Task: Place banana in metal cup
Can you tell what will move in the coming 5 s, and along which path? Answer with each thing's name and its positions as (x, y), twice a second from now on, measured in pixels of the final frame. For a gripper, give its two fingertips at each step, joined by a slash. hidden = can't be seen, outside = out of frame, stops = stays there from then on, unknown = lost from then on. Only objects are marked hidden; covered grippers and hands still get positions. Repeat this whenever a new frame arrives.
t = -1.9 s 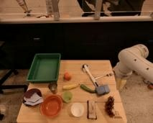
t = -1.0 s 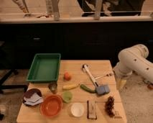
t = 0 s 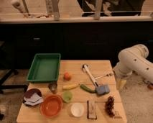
robot's right gripper: (118, 88)/(113, 71) (118, 88)/(113, 71) (115, 90)/(109, 72) (111, 91)/(104, 74) (105, 92)/(98, 74) (99, 91)/(93, 74) (91, 90)/(85, 74) (88, 90)/(83, 74) (86, 90)/(82, 74) (86, 90)/(82, 74) (82, 91)/(80, 75)

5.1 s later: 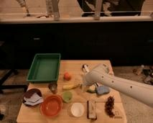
yellow banana: (71, 87) (71, 87) (71, 87) (71, 86) (70, 86) (69, 85) (66, 83) (63, 81) (59, 82) (56, 83) (52, 84)
robot's right gripper: (81, 91)/(79, 75) (77, 91)/(75, 76) (76, 92)/(74, 78) (76, 89)/(75, 82) (76, 85)/(75, 84) (75, 83)/(74, 83) (74, 80)/(74, 79) (70, 80)/(69, 79) (65, 81)/(64, 80) (61, 82)/(60, 81) (59, 82)/(58, 81)

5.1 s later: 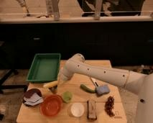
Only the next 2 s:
robot's right gripper: (59, 82)/(58, 81) (59, 82)/(58, 81) (59, 82)/(58, 81) (61, 86)/(56, 77) (62, 89)/(56, 74)

